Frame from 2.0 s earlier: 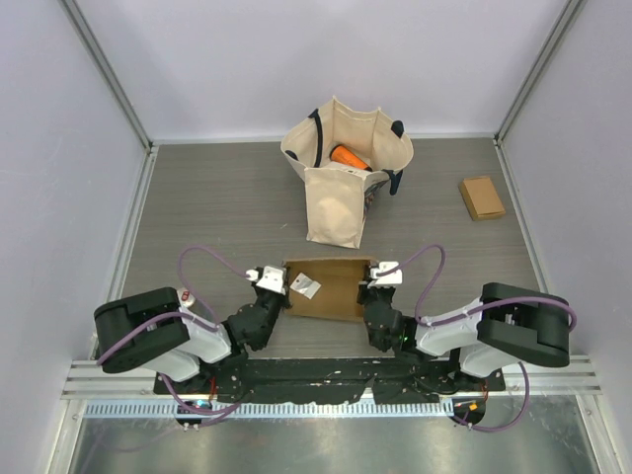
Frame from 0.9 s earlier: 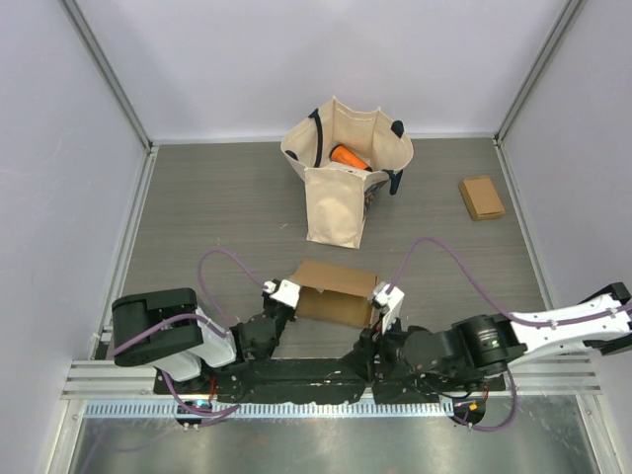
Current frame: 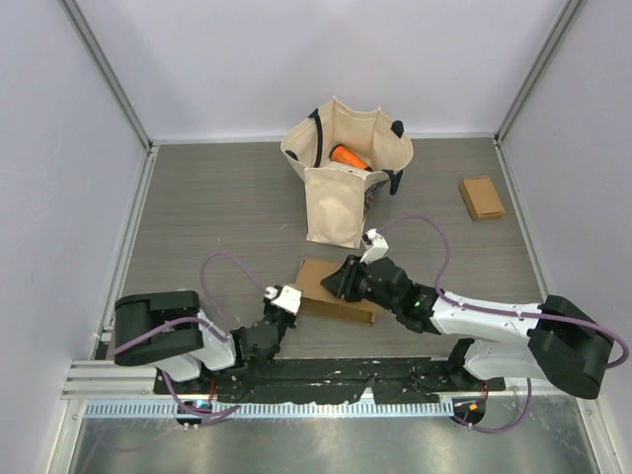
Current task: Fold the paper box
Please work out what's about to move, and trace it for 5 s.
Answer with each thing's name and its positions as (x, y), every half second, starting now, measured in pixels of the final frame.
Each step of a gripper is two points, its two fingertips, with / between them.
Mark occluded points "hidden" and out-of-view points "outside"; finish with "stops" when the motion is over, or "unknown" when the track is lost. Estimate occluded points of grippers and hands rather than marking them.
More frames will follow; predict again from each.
brown cardboard box: (337, 291) (329, 327) (327, 332) (328, 334) (324, 336) (319, 334) (325, 302) (323, 298) (322, 297) (329, 291) (338, 283)
robot's left gripper: (294, 284)/(298, 286) (286, 297)/(297, 303) (288, 289)/(300, 296) (302, 320)/(305, 321) (307, 326)/(312, 328) (312, 316)/(317, 318) (313, 279)/(330, 284) (271, 287)/(296, 285) (266, 304)/(291, 296) (289, 300)/(307, 293) (307, 283)/(312, 279)
robot's right gripper: (322, 283)/(328, 283) (315, 280)/(321, 280) (308, 296)/(315, 293) (330, 304)/(342, 301) (355, 324)/(374, 327) (354, 326)/(361, 330) (355, 273)/(370, 277) (358, 292)/(364, 293) (360, 290)/(363, 291) (366, 286)/(369, 287) (372, 277)/(392, 282)

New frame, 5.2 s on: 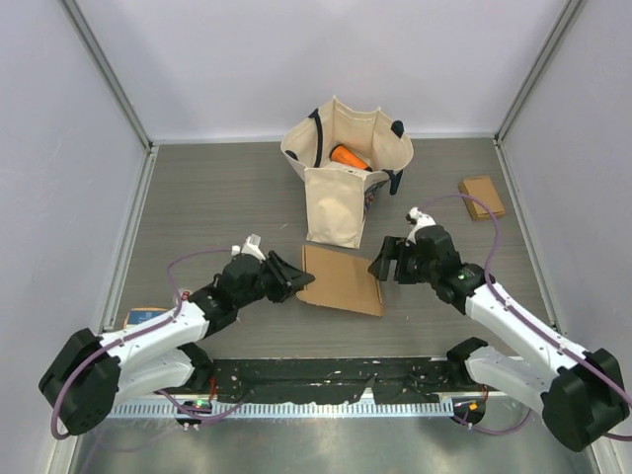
brown cardboard box: (342, 280) (331, 289) (325, 294) (327, 291) (332, 284) (335, 284) (336, 290) stops
robot's left gripper: (307, 282)/(311, 276) (298, 294)/(301, 283) (293, 299)/(295, 288) (290, 291)/(295, 266) (275, 258)/(289, 258) (292, 255)/(298, 258) (292, 258)/(299, 262) (295, 255)/(299, 258) (295, 256)/(300, 259) stops
robot's right gripper: (369, 270)/(394, 271) (327, 312)/(345, 284) (330, 308)/(342, 282) (335, 299)/(340, 286) (342, 290)/(348, 278) (334, 295)/(339, 284) stops

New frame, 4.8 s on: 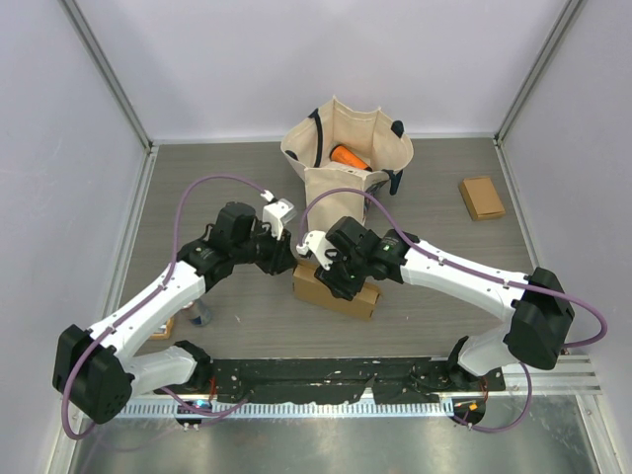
robot's right gripper: (335, 296)/(340, 285) (335, 295)/(340, 284) (334, 292)/(340, 281) (331, 293)/(346, 276) (364, 295)/(380, 289) (383, 295)/(393, 291) (379, 293)/(383, 292) (379, 294)/(384, 292) (379, 292)/(379, 292) (378, 289)/(379, 289) (371, 294)/(387, 294)

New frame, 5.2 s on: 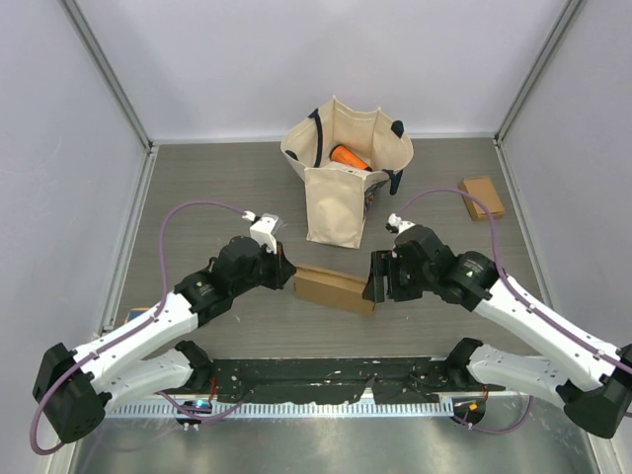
brown cardboard box: (335, 289) (337, 290) (338, 290) (342, 290) (345, 292) (346, 299) (343, 301) (340, 301) (328, 288) (339, 282) (350, 297)
robot's left gripper: (295, 269)/(295, 269) (295, 269)/(295, 269) (293, 272)/(298, 274) (269, 271)/(285, 274) (303, 264)/(311, 263) (309, 266)/(312, 266) (308, 269)/(311, 269) (303, 273)/(307, 273) (287, 273)/(290, 273) (299, 273)/(303, 274) (309, 314)/(316, 318)
robot's right gripper: (364, 296)/(387, 293) (314, 297)/(331, 269) (323, 300)/(332, 282) (328, 300)/(338, 283) (326, 303)/(341, 283) (349, 258)/(379, 247) (370, 308)/(391, 313) (370, 313)/(379, 316) (360, 289)/(370, 287) (370, 276)/(384, 277) (386, 320)/(400, 326)

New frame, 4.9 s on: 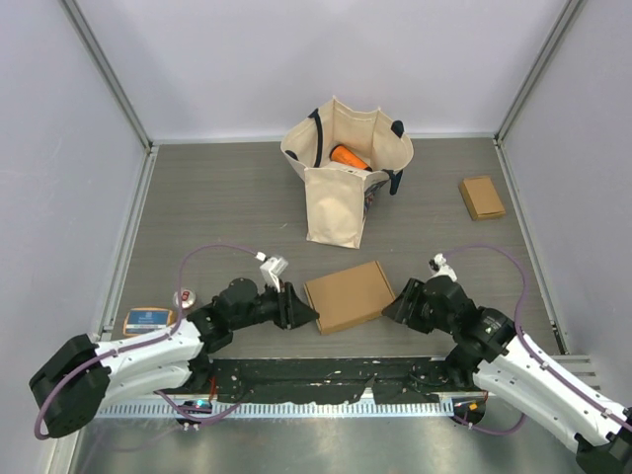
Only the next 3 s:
brown cardboard box: (350, 297) (351, 297) (382, 292) (444, 306) (479, 318) (483, 323) (487, 328)
robot's left gripper: (312, 309)/(318, 312) (296, 309)/(316, 306) (342, 291)/(350, 290) (411, 293)/(416, 292) (439, 318)/(445, 317) (420, 314)/(434, 312) (331, 232)/(351, 241)
robot's right gripper: (384, 313)/(398, 319) (383, 289)/(407, 296) (387, 255)/(413, 257) (403, 254)/(430, 258) (407, 255)/(434, 259) (410, 256)/(437, 261) (428, 232)/(462, 234)

